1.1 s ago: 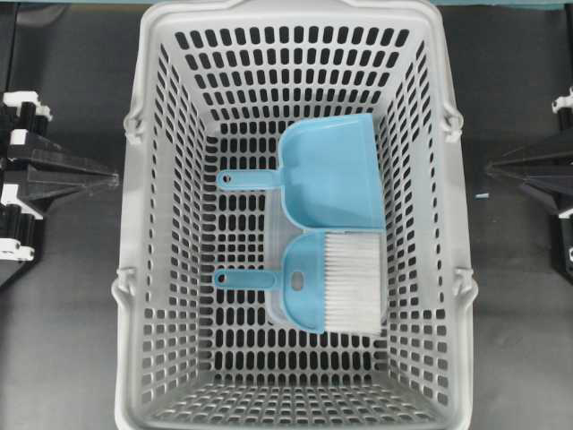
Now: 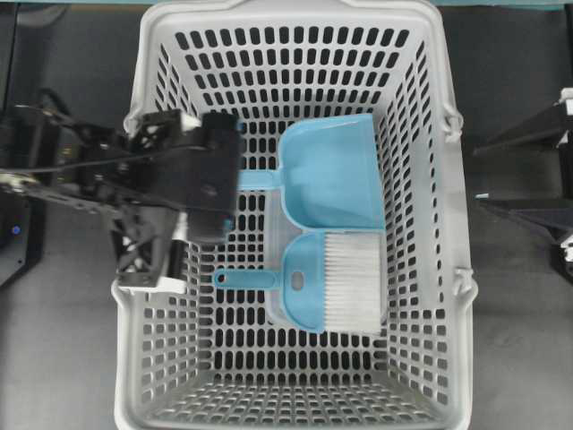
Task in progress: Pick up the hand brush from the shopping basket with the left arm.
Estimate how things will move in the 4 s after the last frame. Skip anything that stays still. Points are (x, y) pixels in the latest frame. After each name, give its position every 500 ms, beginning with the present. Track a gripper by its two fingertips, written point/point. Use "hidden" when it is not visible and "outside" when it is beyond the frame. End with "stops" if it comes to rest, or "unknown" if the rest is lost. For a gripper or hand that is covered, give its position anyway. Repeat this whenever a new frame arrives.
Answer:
blue hand brush with white bristles: (310, 281) (310, 281) (310, 281) (310, 281) (310, 281) (309, 287) (307, 287) (306, 266) (304, 244)
left gripper: (193, 166)/(184, 244) (228, 200)/(222, 274) (244, 227)/(241, 293) (245, 238)/(244, 299) (244, 253)/(243, 295) (243, 275)/(242, 292) (237, 273)/(235, 291) (226, 251)/(224, 271) (214, 228)/(212, 251)

